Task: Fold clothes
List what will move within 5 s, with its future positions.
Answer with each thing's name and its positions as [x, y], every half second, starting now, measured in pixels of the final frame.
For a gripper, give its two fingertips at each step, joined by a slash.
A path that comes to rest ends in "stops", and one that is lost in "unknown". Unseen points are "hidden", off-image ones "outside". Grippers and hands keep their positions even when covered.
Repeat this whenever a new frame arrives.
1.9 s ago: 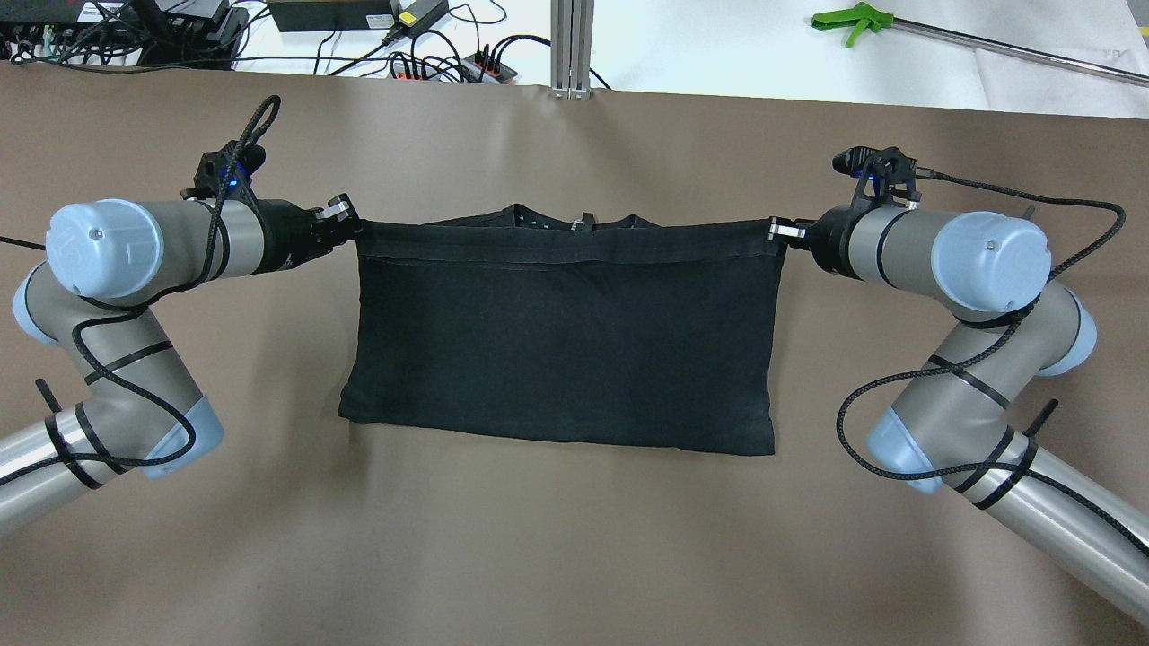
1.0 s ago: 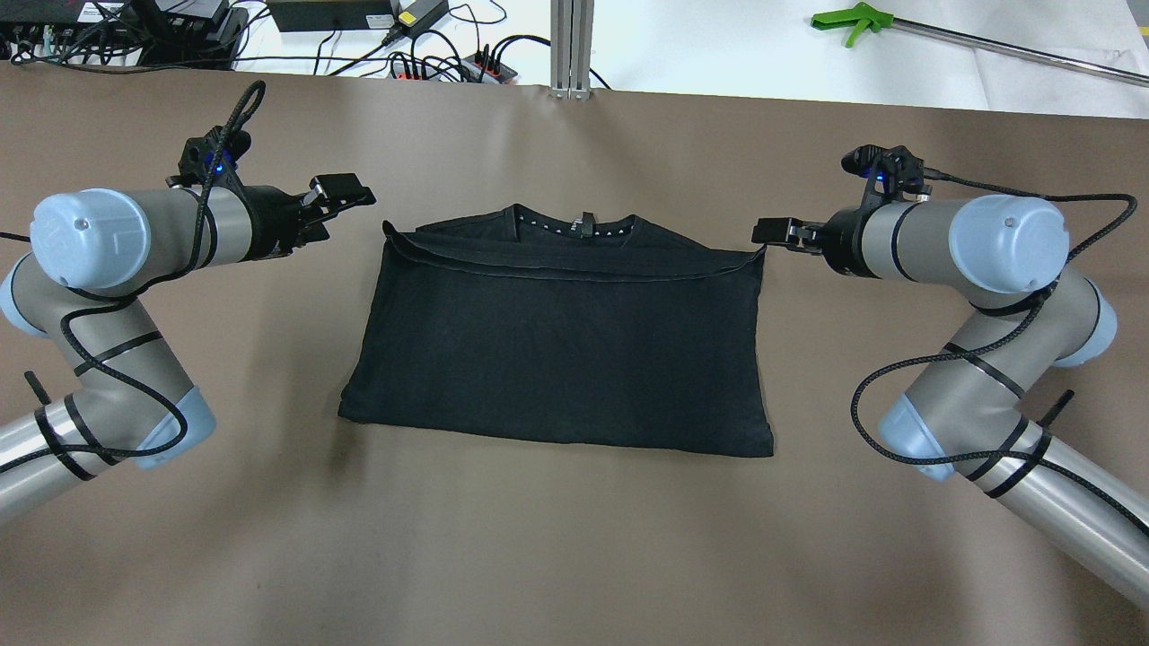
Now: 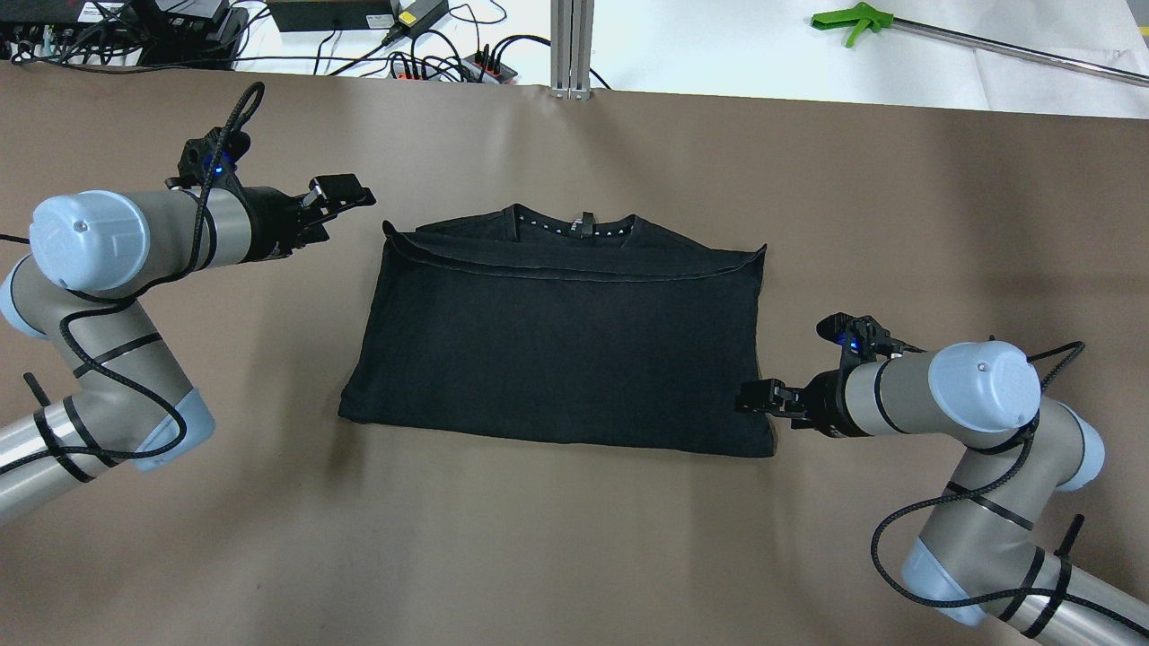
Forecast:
black t-shirt: [560, 334] [560, 334] [560, 334] [556, 360] [549, 403] [546, 424] [544, 436] [542, 449] stops
robot's left gripper: [330, 229]/[373, 195] [327, 232]/[370, 199] [327, 232]/[369, 200] [326, 231]/[369, 198] [319, 223]/[361, 190] [315, 224]/[357, 191] [325, 235]/[368, 203] [351, 304]/[396, 276] [328, 369]/[379, 343] [318, 374]/[371, 353] [314, 368]/[366, 350]
robot's right gripper: [738, 405]/[790, 422] [725, 430]/[775, 444] [735, 441]/[744, 444] [710, 463]/[712, 464] [625, 605]/[628, 606] outside [569, 628]/[630, 628] [621, 504]/[679, 512] [651, 447]/[708, 456] stops

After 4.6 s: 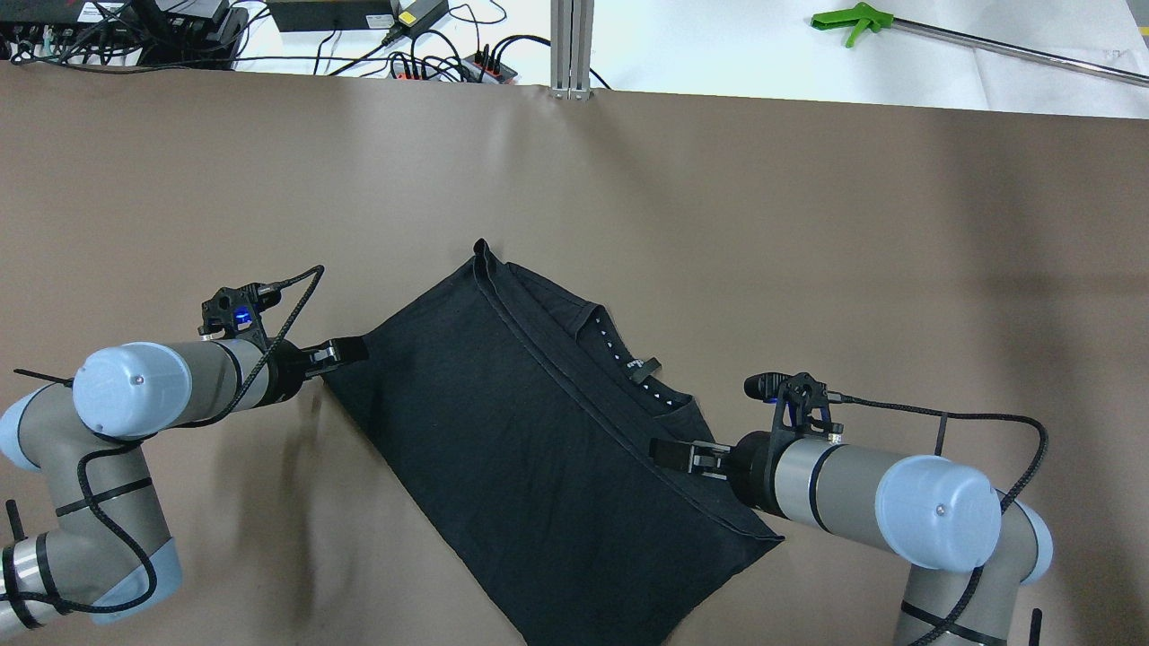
black t-shirt: [542, 450] [542, 450] [543, 450] [547, 444] [551, 438] [555, 420] [559, 402] [560, 385] [556, 374] [551, 362] [548, 353]
robot's left gripper: [316, 371]/[368, 352] [313, 369]/[365, 351] [318, 370]/[368, 353] [345, 367]/[361, 361] [369, 335]/[371, 334] [409, 262]/[411, 261] [480, 207]/[482, 206] [475, 183]/[477, 183] [463, 165]/[471, 161] [436, 150]/[484, 127] [424, 159]/[482, 138]
robot's right gripper: [652, 446]/[709, 455] [651, 447]/[708, 456] [650, 447]/[707, 456] [650, 446]/[707, 454] [650, 446]/[706, 455] [651, 444]/[707, 454] [657, 442]/[714, 453] [657, 442]/[714, 452] [653, 443]/[711, 452] [628, 455]/[689, 458] [627, 485]/[689, 482]

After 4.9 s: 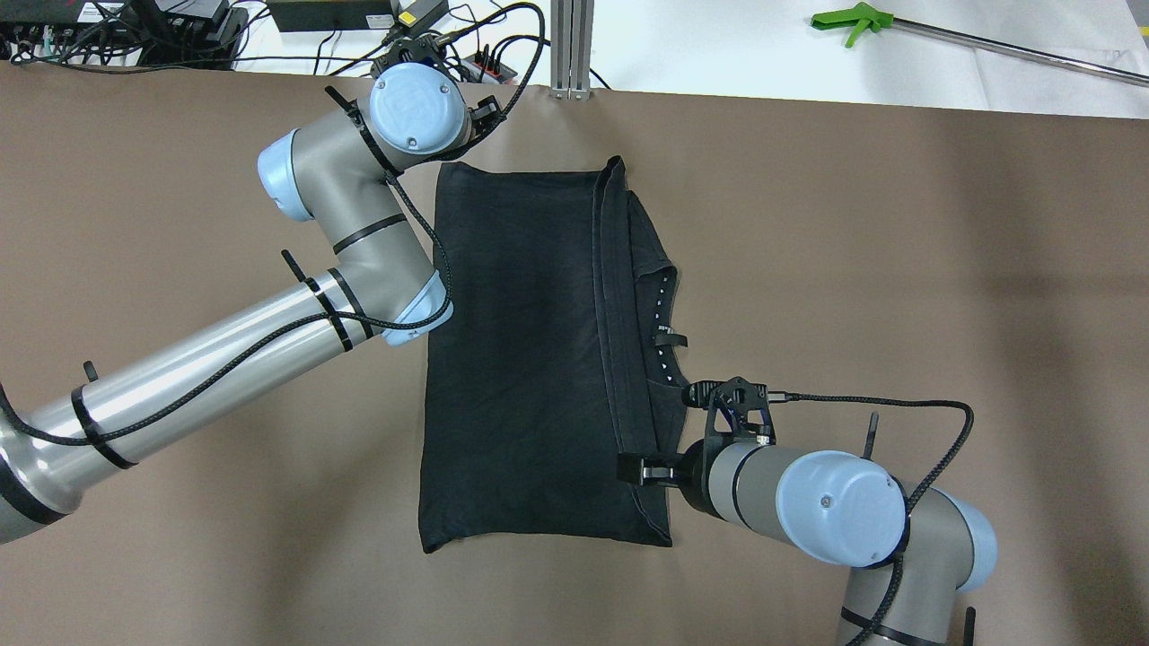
black t-shirt: [548, 353] [548, 353] [548, 353] [548, 353] [548, 353] [548, 353] [549, 354] [555, 356] [572, 382] [591, 416] [591, 416]
robot's left gripper: [429, 154]/[485, 130] [404, 170]/[463, 152] [397, 174]/[457, 155] [395, 175]/[453, 157] [394, 175]/[453, 158] [392, 176]/[450, 158] [391, 175]/[450, 157] [390, 171]/[448, 153] stops
robot's right gripper: [629, 474]/[691, 473] [633, 526]/[693, 518] [648, 543]/[700, 532] [656, 537]/[685, 531] [662, 542]/[663, 542] [662, 540]/[662, 540] [682, 499]/[682, 499] [717, 515]/[717, 515] [739, 617]/[740, 617] [708, 601]/[730, 610] [689, 494]/[752, 508]

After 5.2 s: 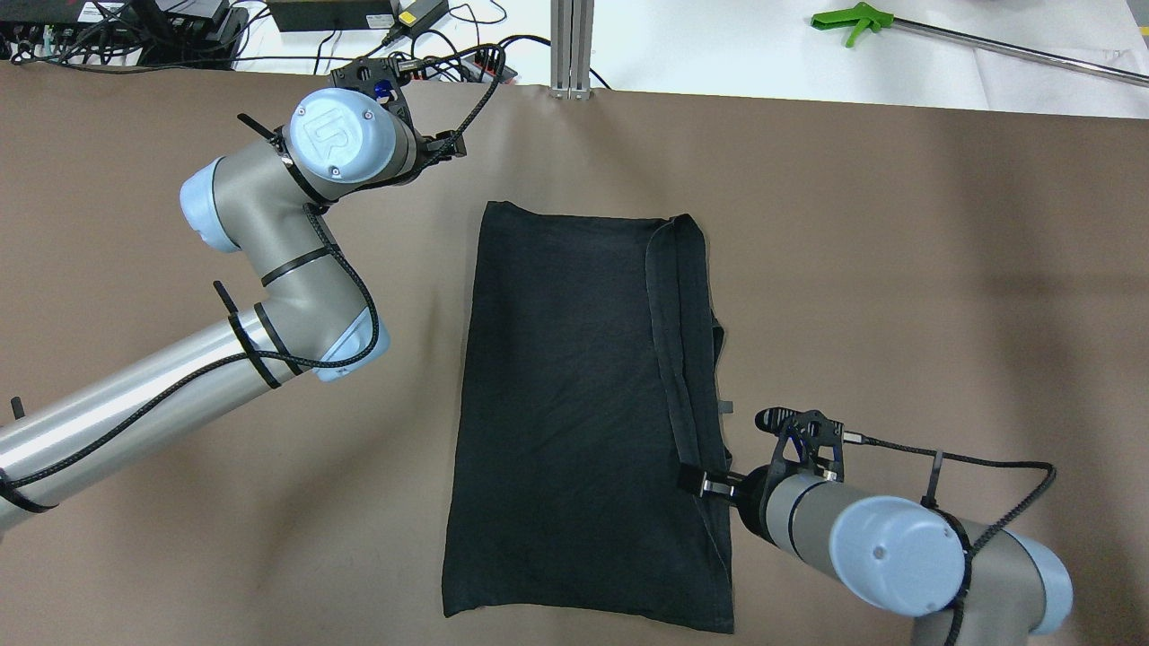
robot's left gripper: [387, 166]/[447, 153] [389, 160]/[450, 150] [385, 156]/[446, 147] [376, 149]/[438, 142] [372, 148]/[434, 142] [371, 147]/[433, 141] stops
robot's right gripper: [688, 440]/[750, 457] [684, 351]/[747, 364] [631, 290]/[691, 301] [606, 257]/[662, 264] [618, 250]/[670, 256] [631, 241]/[662, 242] [653, 234]/[654, 234] [687, 221]/[687, 221] [731, 204]/[731, 204] [693, 200]/[701, 201] [647, 232]/[666, 235]

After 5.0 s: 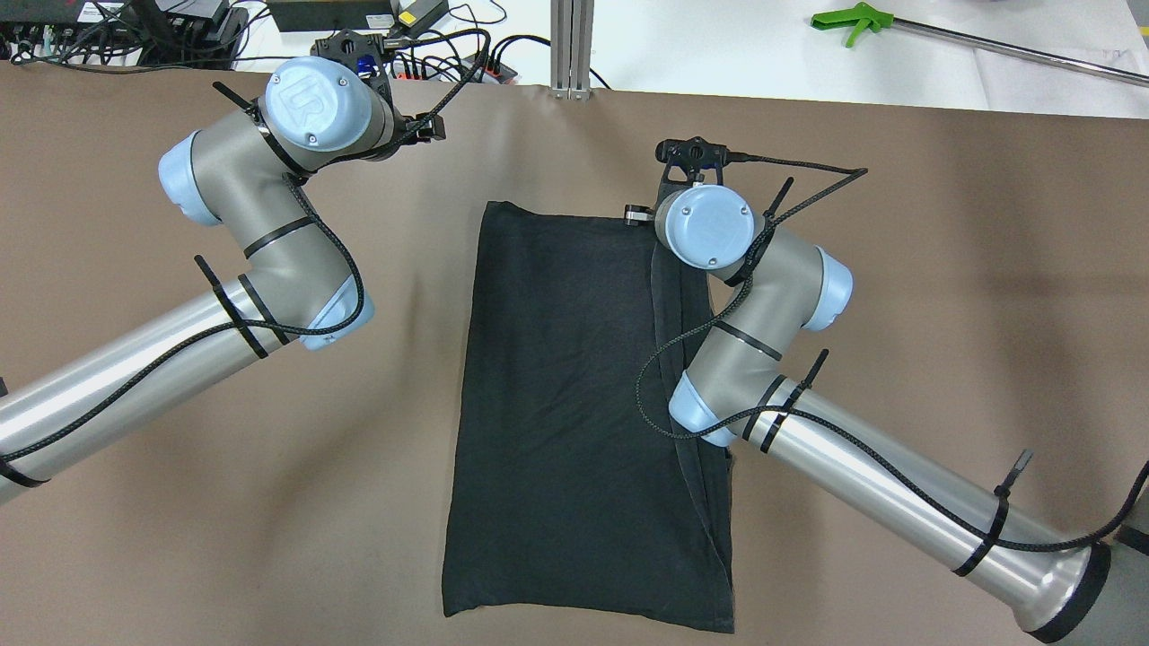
black t-shirt: [591, 416] [591, 416] [591, 416] [598, 412] [609, 406] stops
robot's right gripper: [647, 232]/[666, 234] [648, 250]/[666, 252] [652, 253]/[663, 254] [679, 244]/[679, 244] [741, 249]/[742, 249] [728, 243]/[760, 241] [670, 241]/[727, 253] [650, 314]/[705, 328] [699, 364]/[754, 377] [725, 391]/[782, 407] [676, 421]/[732, 443]

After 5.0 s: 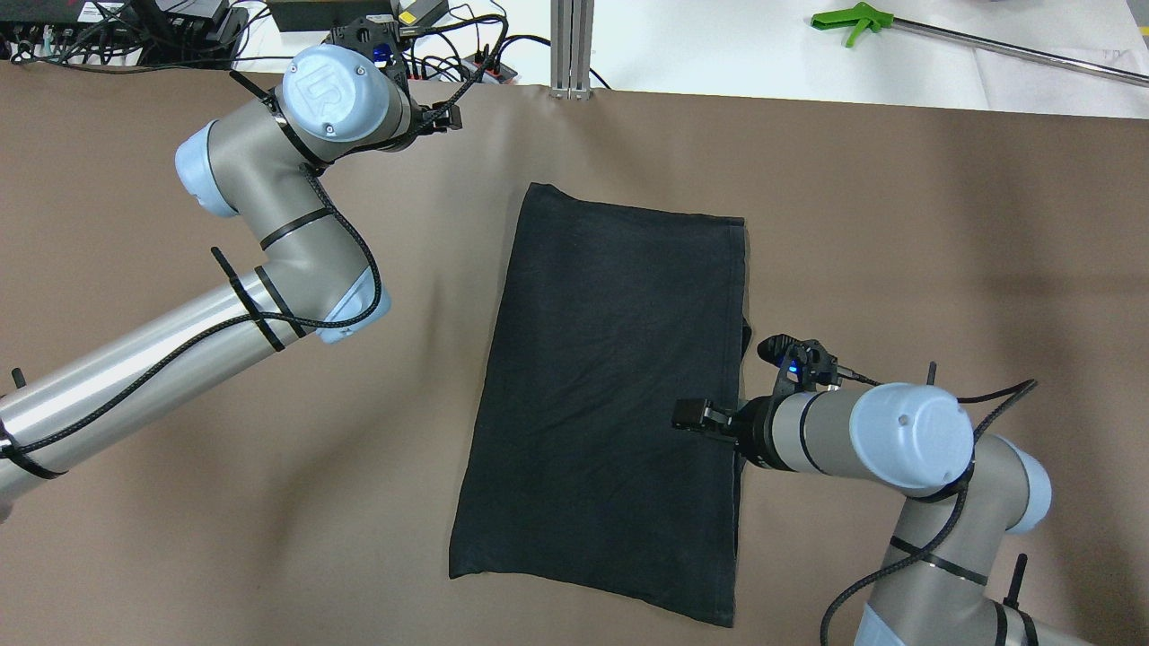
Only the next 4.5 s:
robot's left gripper: [381, 132]/[442, 124] [383, 135]/[444, 127] [384, 136]/[446, 128] [387, 133]/[449, 125] [391, 131]/[453, 123] [393, 131]/[455, 124] [391, 133]/[452, 126] [389, 136]/[450, 129] [388, 135]/[450, 128] [418, 157]/[480, 140]
robot's right gripper: [677, 420]/[734, 442] [656, 451]/[712, 470] [666, 460]/[721, 478] [667, 460]/[724, 480] [669, 497]/[725, 523] [665, 535]/[722, 558] [649, 560]/[705, 579] [620, 550]/[663, 568] [623, 550]/[628, 552] [615, 545]/[619, 547]

